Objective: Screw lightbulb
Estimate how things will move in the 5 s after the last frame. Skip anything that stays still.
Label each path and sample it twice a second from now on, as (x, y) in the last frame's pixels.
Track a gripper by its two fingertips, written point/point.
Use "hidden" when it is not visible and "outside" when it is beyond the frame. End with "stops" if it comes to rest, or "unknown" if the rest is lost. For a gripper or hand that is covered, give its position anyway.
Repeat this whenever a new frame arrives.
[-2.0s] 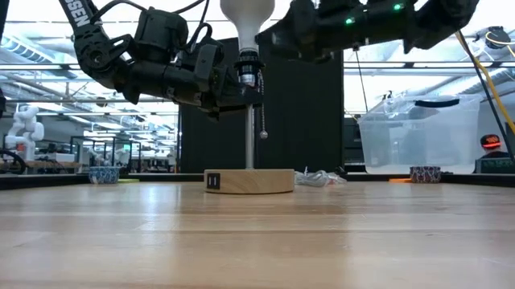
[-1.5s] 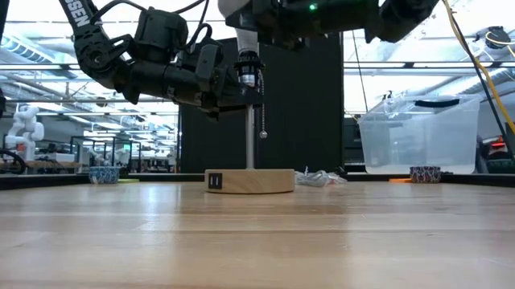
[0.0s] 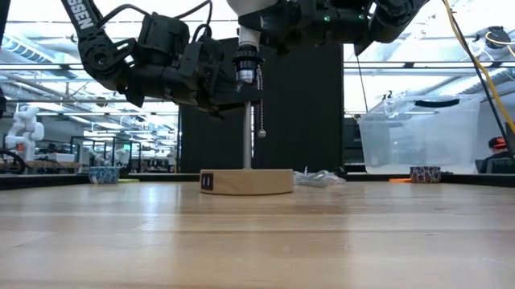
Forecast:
white light bulb: (252, 8) (252, 6) (253, 6) (253, 6) (250, 9) (249, 17) (249, 20) (249, 20) (248, 18) (247, 15) (246, 12)
robot's right gripper: (238, 21)/(237, 30) (237, 11)/(236, 24) (238, 8)/(237, 30) (276, 11)/(268, 32) (251, 54)/(257, 65) (251, 45)/(262, 56) (238, 25)/(255, 41) (235, 30)/(250, 41) (234, 27)/(241, 37) (239, 22)/(238, 32) (239, 9)/(234, 23)

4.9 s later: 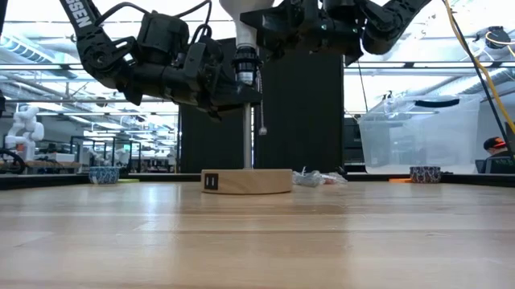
white light bulb: (246, 12) (248, 12) (249, 13) (250, 13) (248, 14) (244, 14) (244, 13) (245, 10) (254, 4) (256, 2) (250, 3)
lamp with wooden base: (247, 132) (247, 132) (247, 132) (247, 132) (248, 132) (249, 132) (248, 132) (247, 132) (240, 127) stops
robot's left gripper: (257, 125)/(256, 122) (256, 125)/(256, 122) (257, 125)/(256, 123) (257, 127)/(257, 124) (257, 127)/(257, 125) (256, 127)/(257, 125) (257, 127)/(257, 124) (256, 123)/(255, 120) (248, 129)/(245, 126) (246, 138)/(244, 136) (247, 139)/(245, 136)
robot's right gripper: (240, 12)/(236, 24) (244, 14)/(235, 35) (263, 39)/(259, 51) (261, 54)/(267, 64) (250, 32)/(265, 49) (224, 11)/(244, 27) (228, 18)/(239, 28) (230, 17)/(233, 27) outside/(238, 4) outside/(236, 3) outside/(234, 14)

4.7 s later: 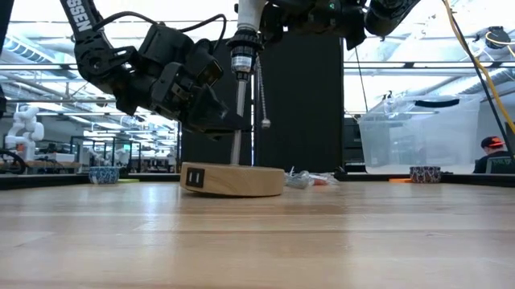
white light bulb: (254, 2) (247, 3) (243, 4) (246, 14) (245, 18) (239, 16) stops
lamp with wooden base: (237, 126) (237, 127) (238, 128) (244, 132) (244, 133) (242, 132) (242, 131) (245, 130) (249, 131) stops
robot's left gripper: (247, 139)/(244, 136) (247, 139)/(245, 136) (248, 138)/(246, 136) (251, 140)/(252, 139) (250, 142)/(251, 141) (250, 144)/(251, 142) (250, 143)/(251, 142) (251, 142)/(251, 140) (257, 126)/(258, 123) (261, 114)/(263, 103) (263, 90)/(267, 81)
robot's right gripper: outside/(235, 3) (244, 21)/(238, 38) (271, 37)/(263, 56) (249, 45)/(258, 54) (229, 38)/(250, 49) (231, 22)/(251, 32) (231, 27)/(240, 34) (235, 28)/(239, 35) (236, 29)/(240, 35) (236, 35)/(240, 41) (237, 37)/(241, 43)

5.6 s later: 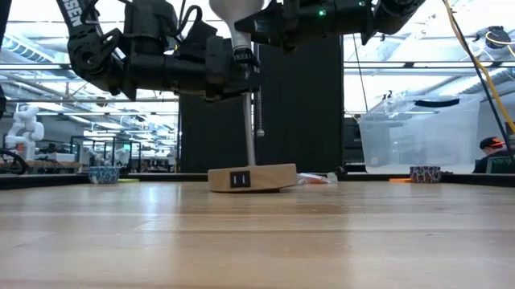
white light bulb: (237, 14) (237, 4) (238, 2) (240, 2) (248, 10) (245, 17) (241, 18) (240, 15) (240, 11) (242, 8) (243, 4)
lamp with wooden base: (249, 131) (249, 127) (238, 126) (241, 126) (247, 131) (244, 133) (244, 133) (247, 132) (246, 131) (242, 130) (238, 129)
bundled silver power cord: (307, 178) (315, 179) (318, 179) (319, 179) (320, 178) (312, 178) stops
robot's left gripper: (263, 85)/(267, 80) (267, 76)/(264, 69) (262, 75)/(255, 66) (264, 82)/(259, 74) (265, 96)/(265, 91) (259, 104)/(263, 101) (258, 105)/(262, 103) (261, 105)/(264, 102) (264, 97)/(261, 91) (261, 95)/(255, 88) (260, 99)/(253, 93)
robot's right gripper: (237, 37)/(240, 43) (236, 19)/(235, 28) (237, 10)/(234, 21) (240, 3)/(235, 20) (258, 20)/(256, 32) (243, 39)/(249, 48) (225, 27)/(236, 38) (225, 27)/(232, 35) (230, 15)/(230, 25) outside/(229, 10) outside/(225, 4)

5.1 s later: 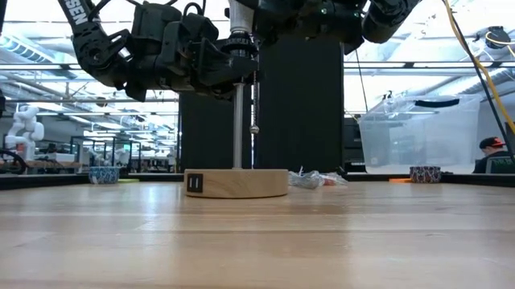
white light bulb: (243, 3) (244, 4) (244, 8) (243, 22) (242, 22) (238, 22) (239, 17) (241, 9) (248, 8) (271, 32) (283, 50)
robot's left gripper: (260, 99)/(253, 93) (260, 100)/(254, 93) (262, 108)/(263, 104) (254, 115)/(259, 112) (254, 116)/(259, 113) (255, 116)/(259, 113) (260, 113)/(262, 109) (258, 97)/(251, 89) (259, 95)/(251, 87) (262, 107)/(264, 103) (258, 119)/(261, 115)
robot's right gripper: outside/(225, 4) outside/(253, 3) (282, 40)/(276, 51) (231, 60)/(246, 68) (227, 29)/(245, 39) (225, 32)/(236, 40) (230, 27)/(236, 36) (229, 4)/(229, 13) (230, 3)/(231, 10) (270, 50)/(275, 48) (280, 66)/(285, 63)

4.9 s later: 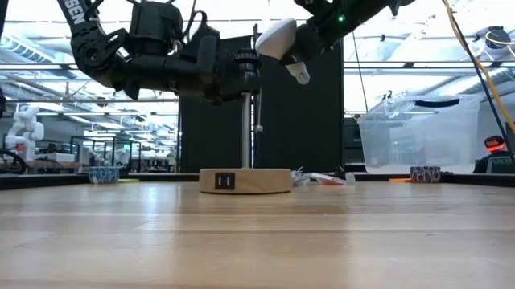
white light bulb: (282, 47) (290, 61) (299, 76) (320, 123) (334, 153) (340, 161) (337, 163) (334, 165) stops
robot's left gripper: (262, 107)/(264, 103) (262, 104)/(265, 96) (248, 83)/(249, 72) (190, 73)/(194, 69) (166, 64)/(166, 64) (153, 76)/(153, 76) (148, 83)/(148, 83) (140, 78)/(140, 78) (135, 78)/(135, 78) stops
robot's right gripper: (279, 63)/(284, 60) (288, 79)/(292, 76) (300, 94)/(303, 91) (323, 139)/(325, 136) (337, 169)/(340, 167) (344, 181)/(344, 178) (338, 188)/(339, 184) (338, 189)/(339, 185) (337, 189)/(337, 185) (333, 172)/(335, 169) (322, 87)/(322, 89)

